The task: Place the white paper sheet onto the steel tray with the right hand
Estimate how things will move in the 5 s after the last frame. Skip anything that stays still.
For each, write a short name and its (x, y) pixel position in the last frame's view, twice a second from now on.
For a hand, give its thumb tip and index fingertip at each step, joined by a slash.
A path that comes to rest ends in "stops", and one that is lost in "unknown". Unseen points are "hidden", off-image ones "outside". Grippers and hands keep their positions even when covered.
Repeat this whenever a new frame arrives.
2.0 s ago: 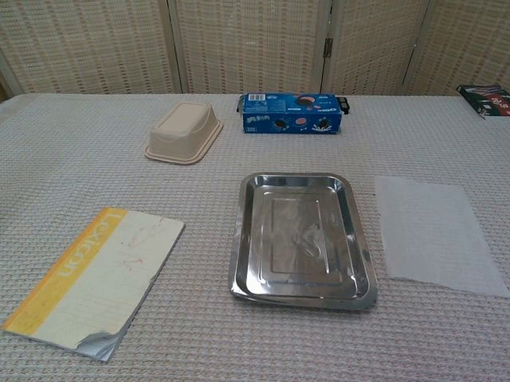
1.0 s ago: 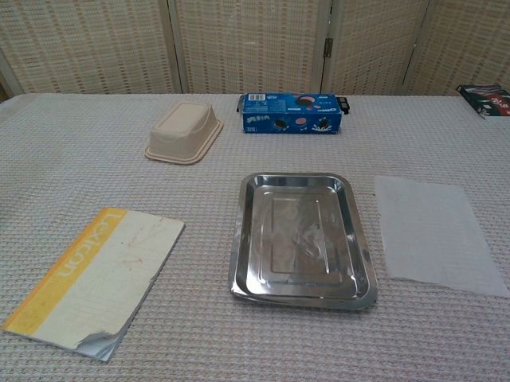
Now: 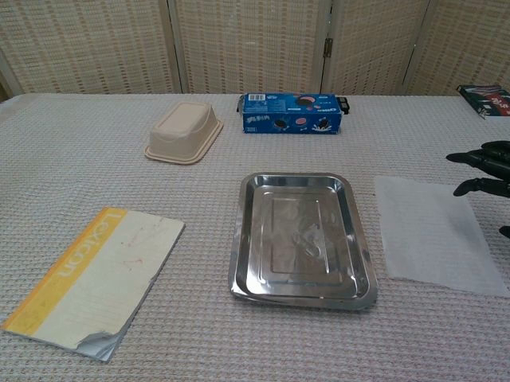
white paper sheet: (433, 234) (433, 234) (433, 234) (431, 233) (418, 229) (435, 237) (440, 237) (435, 233) (426, 224) (424, 204) (415, 176)
right robot hand: (500, 230)/(455, 194) (504, 246)/(460, 208) (497, 247)/(456, 215) (484, 241)/(441, 213) (469, 237)/(428, 211) (491, 244)/(468, 233) (496, 238)/(490, 230) (490, 232)/(487, 225) (480, 223)/(478, 218) (478, 202)/(478, 196) (471, 170)/(469, 164)

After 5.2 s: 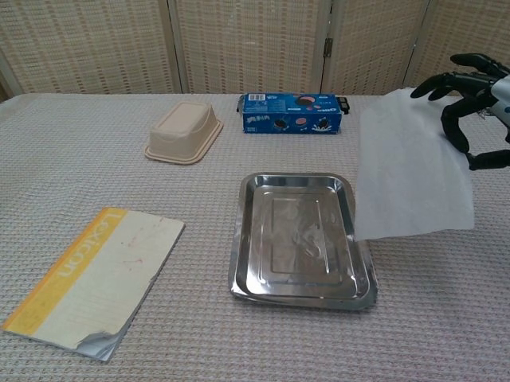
white paper sheet: (411, 166) (373, 198) (349, 226) (330, 233) (318, 232) (314, 230) (309, 232) (305, 238) (299, 242) (300, 240) (305, 238)
right robot hand: (468, 158)/(465, 151) (427, 185)/(425, 180) (399, 210)/(397, 205) (381, 218)/(379, 213) (369, 218)/(368, 212) (364, 218)/(363, 213) (359, 217)/(356, 212) (354, 224)/(315, 185) (351, 235)/(286, 181) (352, 229)/(287, 181) (356, 222)/(294, 176)

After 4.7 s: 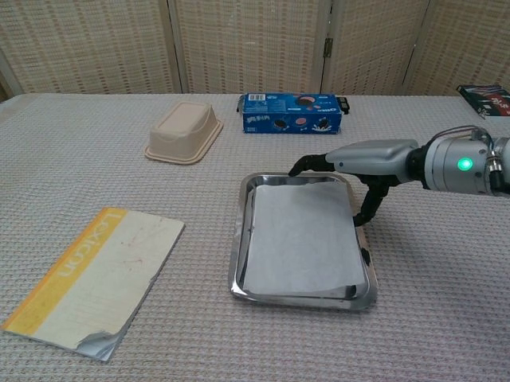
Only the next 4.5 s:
right robot hand: (353, 221)/(289, 175) (358, 223)/(297, 177) (363, 216)/(303, 168) (366, 216)/(303, 158) (399, 244)/(331, 206) (414, 262)/(347, 228) (420, 275)/(356, 244) (407, 270)/(344, 238) (445, 205)/(385, 153) outside

